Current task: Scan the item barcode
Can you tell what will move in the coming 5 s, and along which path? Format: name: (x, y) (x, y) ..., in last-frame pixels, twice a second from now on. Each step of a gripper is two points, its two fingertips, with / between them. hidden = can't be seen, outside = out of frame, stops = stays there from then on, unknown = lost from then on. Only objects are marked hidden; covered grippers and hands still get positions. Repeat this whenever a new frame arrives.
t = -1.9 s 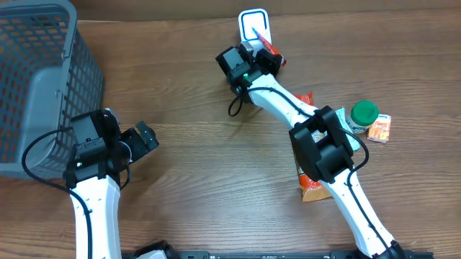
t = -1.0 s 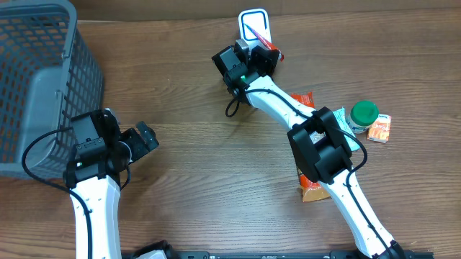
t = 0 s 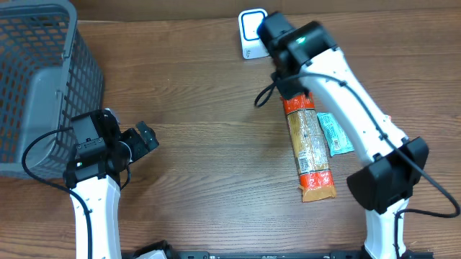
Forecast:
robot's right gripper: (301, 85)/(301, 85) (308, 121)/(309, 121) (310, 147)/(310, 147) (306, 147)/(306, 147) (308, 151)/(309, 151) (310, 149)/(310, 149) (309, 154)/(311, 154) (310, 154)/(312, 153) (313, 154)/(314, 154) (310, 156)/(318, 154) (310, 158)/(321, 156)

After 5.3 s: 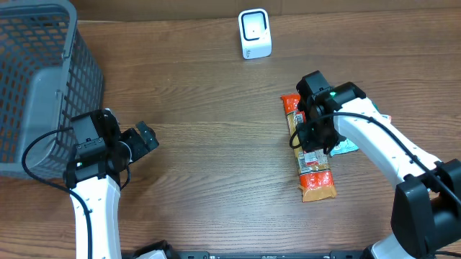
robot's right gripper: (307, 147)/(319, 144) (316, 156)/(316, 156) (316, 141)/(327, 141) (307, 137)/(344, 137) (307, 137)/(344, 137) (306, 136)/(343, 136) (312, 129)/(351, 129) (390, 129)/(441, 128) (389, 137)/(433, 133) (363, 139)/(401, 138) (349, 146)/(386, 144)

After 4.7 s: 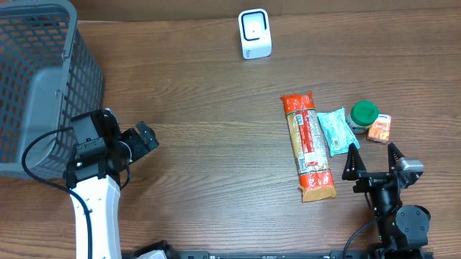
robot's left gripper: (122, 154)/(151, 134) (122, 154)/(151, 134) (122, 154)/(151, 134) (122, 154)/(151, 134) (122, 154)/(151, 134) (122, 154)/(151, 134) (110, 148)/(142, 128) (113, 149)/(148, 132) (123, 160)/(162, 148) (120, 140)/(160, 136) (127, 140)/(167, 142)

